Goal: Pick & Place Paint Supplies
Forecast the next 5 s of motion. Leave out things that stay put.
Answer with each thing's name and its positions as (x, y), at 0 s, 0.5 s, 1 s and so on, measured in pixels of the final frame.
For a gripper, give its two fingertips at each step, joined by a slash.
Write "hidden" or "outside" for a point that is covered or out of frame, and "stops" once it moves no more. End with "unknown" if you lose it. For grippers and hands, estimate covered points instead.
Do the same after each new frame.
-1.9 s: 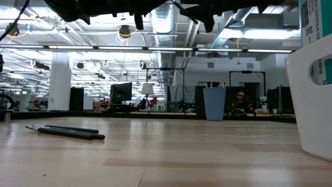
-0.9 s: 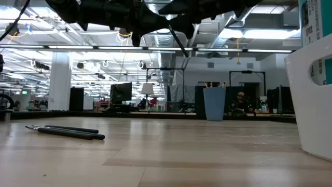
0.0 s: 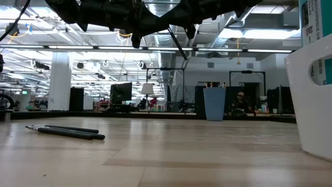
black-handled paint tool: (176, 42) (186, 32) (214, 48) (217, 65) (217, 77) (218, 97) (219, 101) stops
black-handled paint tool: (65, 128) (65, 128) (65, 128) (65, 128) (65, 128) (65, 128) (65, 128) (65, 128) (65, 128) (65, 128) (77, 127)
robot's left gripper: (169, 25)/(169, 25) (169, 26)/(169, 20) (168, 28)/(170, 19) (167, 31)/(170, 21) (167, 32)/(170, 20) (157, 46)/(158, 30) (103, 80)/(92, 64) (62, 124)/(43, 117) (52, 131)/(29, 130) (43, 136)/(26, 137) (39, 136)/(38, 136)
robot's right gripper: (161, 21)/(161, 22) (174, 13)/(174, 13) (210, 31)/(210, 31) (215, 50)/(215, 50) (211, 63)/(212, 64) (208, 61)/(215, 65) (203, 52)/(207, 58) (199, 46)/(202, 52) stops

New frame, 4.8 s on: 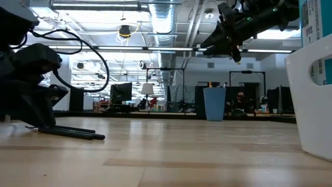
black-handled paint tool: (65, 128) (102, 112) (139, 78) (153, 60) (155, 57) (156, 53) (165, 40) (173, 28) hidden hidden hidden
robot's left gripper: (42, 136)/(32, 137) (59, 121)/(59, 121) (113, 81)/(113, 81) (128, 65)/(128, 65) (129, 62)/(129, 62) (131, 60)/(131, 60) (131, 59)/(131, 59) (136, 31)/(136, 22) outside outside outside
robot's right gripper: (200, 48)/(203, 53) (198, 40)/(200, 46) (171, 24)/(172, 32) (142, 39)/(142, 49) (141, 52)/(141, 61) (141, 60)/(141, 63) (141, 62)/(141, 62) (158, 25)/(158, 25) outside outside outside

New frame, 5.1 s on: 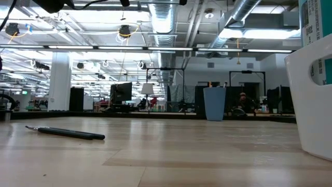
black-handled paint tool: hidden hidden hidden hidden hidden (193, 28) (202, 49) (205, 68) (206, 78) (209, 92) (212, 101)
robot's left gripper: outside outside outside outside outside outside (196, 34)/(196, 34) (204, 58)/(204, 58) (202, 64)/(202, 64) (202, 64)/(205, 63) (191, 35)/(196, 29)
robot's right gripper: outside outside outside outside outside (226, 8)/(226, 19) (242, 9)/(242, 17) (243, 12)/(243, 19) (243, 12)/(243, 19) (243, 13)/(243, 19) (241, 15)/(241, 21)

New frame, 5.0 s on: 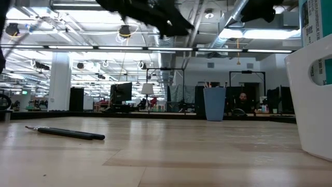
black-handled paint tool: (60, 132) (60, 132) (60, 132) (60, 132) (60, 133) (71, 131) (113, 89) (152, 56) (177, 43) (191, 49) (197, 58)
black-handled paint tool: (70, 132) (70, 132) (70, 132) (70, 132) (70, 132) (102, 127) (106, 122) (89, 121) (82, 119) (79, 119) (78, 118)
robot's left gripper: (191, 35)/(196, 29) (107, 22)/(93, 8) (68, 91)/(44, 86) (47, 126)/(16, 127) (43, 129)/(28, 129) (34, 129)/(34, 129) (79, 77)/(79, 77) (122, 59)/(122, 59) (152, 43)/(152, 43) (180, 46)/(180, 46) (188, 59)/(188, 59)
robot's right gripper: (241, 15)/(241, 21) (230, 17)/(231, 23) (218, 28)/(220, 34) (216, 26)/(218, 33) (216, 26)/(218, 33) (216, 26)/(218, 33) (210, 18)/(212, 25) outside/(203, 5) outside outside outside

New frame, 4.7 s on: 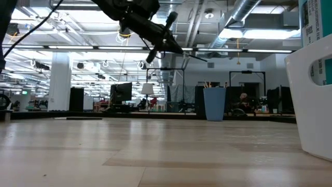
black-handled paint tool: (194, 57) (199, 59) (201, 65) (203, 69) (206, 73) (206, 73) (209, 90) (212, 101) stops
robot's left gripper: (183, 51)/(183, 51) (191, 53)/(191, 53) (192, 52)/(192, 52) (203, 58)/(203, 58) (201, 60)/(201, 60) (201, 60)/(201, 60) (200, 62)/(200, 59) outside (120, 43)/(122, 41) (84, 66)/(90, 66) (60, 99)/(66, 102)

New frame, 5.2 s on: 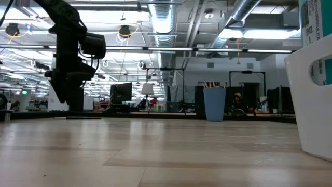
black-handled paint tool: (77, 118) (77, 118) (77, 118) (97, 102) (132, 75) (158, 70) (185, 65) (207, 61) (210, 62) (213, 64) (214, 64)
robot's left gripper: (63, 103)/(69, 104) (62, 107)/(69, 108) (55, 120)/(61, 122) (63, 121)/(63, 121) (114, 79)/(114, 79) (172, 40)/(172, 40) (197, 40)/(197, 40) (208, 50)/(208, 50) (212, 39)/(212, 39) (221, 36)/(221, 36) (216, 55)/(216, 55)

